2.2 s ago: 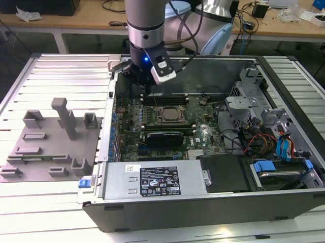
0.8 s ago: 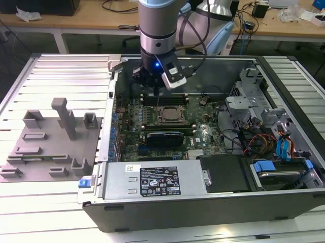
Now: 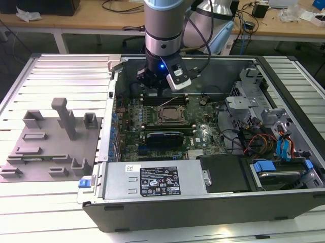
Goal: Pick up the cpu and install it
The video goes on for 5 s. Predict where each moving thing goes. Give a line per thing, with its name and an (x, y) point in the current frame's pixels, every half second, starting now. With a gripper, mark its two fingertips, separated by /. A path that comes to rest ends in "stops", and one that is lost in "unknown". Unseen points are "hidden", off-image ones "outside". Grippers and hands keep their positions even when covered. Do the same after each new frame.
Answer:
gripper: (160, 95)/(160, 95) (160, 96)/(160, 96) (161, 97)/(160, 97) (162, 99)/(161, 99) (165, 100)/(165, 100) (168, 100)/(167, 100) stops

